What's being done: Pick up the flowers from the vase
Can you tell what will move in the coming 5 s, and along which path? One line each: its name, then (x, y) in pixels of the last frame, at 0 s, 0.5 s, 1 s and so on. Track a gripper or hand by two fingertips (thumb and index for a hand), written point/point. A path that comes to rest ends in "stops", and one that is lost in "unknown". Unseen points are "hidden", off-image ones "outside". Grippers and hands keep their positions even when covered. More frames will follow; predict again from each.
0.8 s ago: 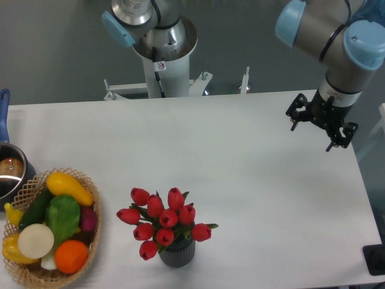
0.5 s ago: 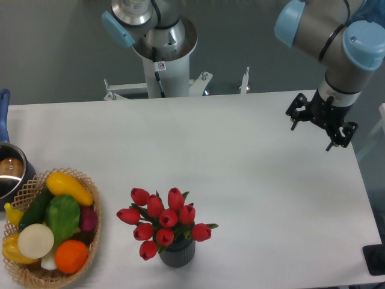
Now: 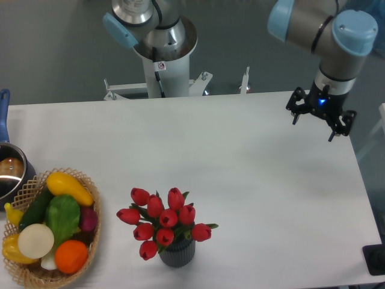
red tulip bouquet: (164, 222) (164, 222) (164, 222) (164, 222) (164, 222) (164, 222) (164, 222) (163, 222) (156, 221) (156, 220) (163, 216)
gripper: (330, 138)/(297, 123) (301, 143)/(269, 127) (251, 137)/(221, 119) (218, 172)/(188, 152) (195, 199)/(163, 175) (211, 219)/(178, 194) (210, 225)/(178, 200) (193, 229)/(163, 202) (173, 224)/(163, 214) (171, 219)/(170, 218) (178, 215)/(177, 214)

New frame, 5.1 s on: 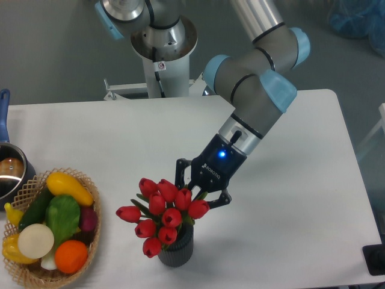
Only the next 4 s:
red tulip bouquet: (164, 216) (155, 202) (152, 190) (150, 178) (154, 166) (200, 161) (268, 164) (300, 165) (303, 159)
dark ribbed vase: (172, 237) (172, 237) (172, 237) (172, 237) (172, 237) (172, 237) (172, 237) (172, 237) (164, 231)
human hand: outside outside outside outside outside outside outside (160, 286)/(204, 256) (153, 258)/(188, 238)
gripper: (179, 214)/(178, 214) (171, 202)/(171, 201) (169, 194)/(168, 193) (164, 186)/(162, 185) (166, 174)/(164, 173) (199, 160)/(199, 160) (281, 163)/(281, 163) (304, 154)/(304, 154) (313, 142)/(313, 142)

